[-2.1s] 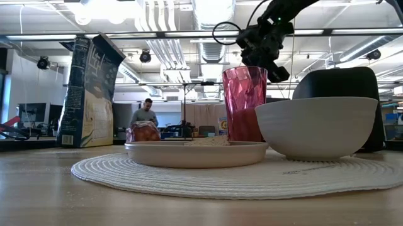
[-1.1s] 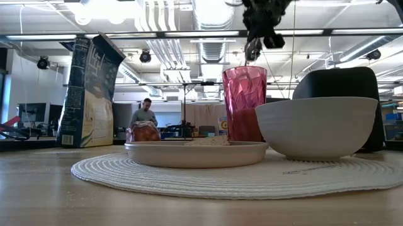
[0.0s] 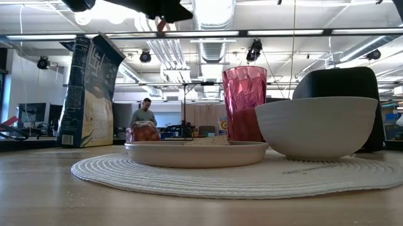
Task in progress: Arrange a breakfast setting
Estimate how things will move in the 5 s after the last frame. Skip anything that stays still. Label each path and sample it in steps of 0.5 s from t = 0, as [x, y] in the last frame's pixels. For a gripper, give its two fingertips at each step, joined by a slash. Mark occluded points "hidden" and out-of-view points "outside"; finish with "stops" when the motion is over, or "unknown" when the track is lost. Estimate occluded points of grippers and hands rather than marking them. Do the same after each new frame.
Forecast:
spoon with orange handle: [171, 11] [173, 12] [172, 13] [168, 13] [160, 13] [164, 25] [167, 31] [160, 18] [155, 1] hidden hidden
robot's left gripper: [182, 12]/[191, 15] [186, 19]/[186, 19] [186, 18]/[186, 18] [180, 13]/[180, 13] [170, 15]/[170, 15] [167, 14]/[167, 14] [177, 16]/[177, 16] outside outside outside outside
robot's right gripper: outside outside outside outside [222, 2]/[225, 8] outside outside outside/[198, 6] outside outside outside

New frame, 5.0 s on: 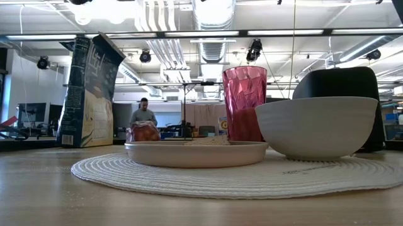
spoon with orange handle: hidden hidden hidden hidden [219, 6] [219, 5] [250, 6] [308, 16] [340, 53] [371, 89] [375, 116]
robot's right gripper: outside outside outside outside [230, 3]/[230, 3] outside outside outside outside outside outside

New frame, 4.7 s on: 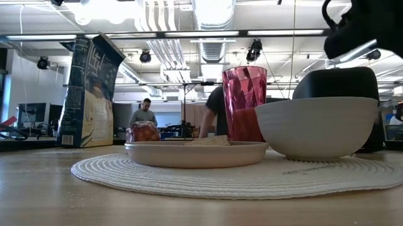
spoon with orange handle: [384, 104] [369, 125] [358, 137] [362, 145] [365, 157] stops
white bowl: [317, 127] [311, 128] [306, 128] stops
robot's left gripper: outside outside outside outside outside outside outside outside [116, 3]/outside [128, 24]/[125, 9] [140, 54]/[138, 43]
robot's right gripper: outside outside outside outside outside [306, 7]/[307, 12] [310, 40]/[309, 45] [314, 51]/[310, 56] [325, 60]/[319, 64] [346, 78]/[337, 81] [347, 84]/[339, 87]

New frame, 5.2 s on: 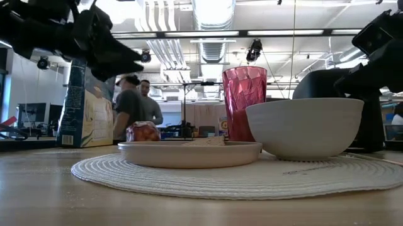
robot's left gripper: [144, 67]/[143, 58] [140, 88]/[138, 83] [131, 89]/[125, 84] [116, 90]/[114, 89] [111, 71]/[111, 69] [111, 71]/[111, 69] [111, 72]/[112, 70] [112, 71]/[112, 68] [112, 71]/[112, 69] [113, 73]/[113, 71] [113, 75]/[113, 73]
robot's right gripper: [344, 85]/[338, 89] [344, 85]/[337, 89] [345, 85]/[337, 90] [344, 86]/[338, 90] [344, 86]/[338, 90] [344, 86]/[338, 90] [341, 62]/[335, 67] [335, 21]/[330, 27] [324, 17]/[320, 23] stops

